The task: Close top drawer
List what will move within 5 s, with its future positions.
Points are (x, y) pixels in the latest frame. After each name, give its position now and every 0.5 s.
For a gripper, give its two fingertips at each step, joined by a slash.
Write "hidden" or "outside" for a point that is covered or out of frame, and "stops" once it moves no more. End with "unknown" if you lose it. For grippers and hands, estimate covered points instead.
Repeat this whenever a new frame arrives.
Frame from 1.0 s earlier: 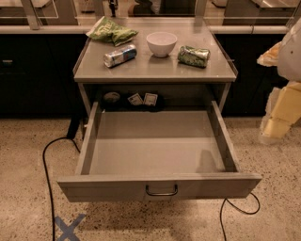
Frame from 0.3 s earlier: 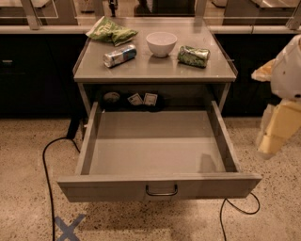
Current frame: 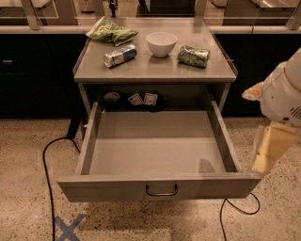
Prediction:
gray drawer with metal handle: (157, 145) (157, 145) (157, 145) (157, 145) (157, 145) (157, 145) (157, 145) (157, 144) (157, 144) (156, 134) (156, 133)
gripper with yellow fingers: (243, 96)/(256, 174) (237, 116)/(251, 196) (230, 135)/(245, 215) (210, 156)/(232, 231) (194, 178)/(223, 239) (186, 191)/(221, 239) (187, 190)/(222, 239) (185, 187)/(216, 239) (182, 185)/(211, 238) (175, 172)/(195, 218) (174, 169)/(194, 212)

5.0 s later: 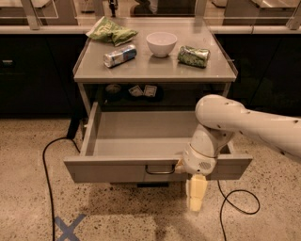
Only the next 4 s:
gray drawer with metal handle: (156, 133) (155, 124) (156, 115) (156, 111) (156, 106) (155, 105) (155, 104) (155, 100) (155, 95)
gripper with yellow fingers: (174, 169)/(194, 212) (178, 158)/(193, 201) (184, 147)/(195, 186) (183, 140)/(192, 175) (182, 132)/(190, 163) (182, 129)/(188, 159) (181, 126)/(186, 156) (184, 120)/(186, 147) (187, 113)/(187, 138)

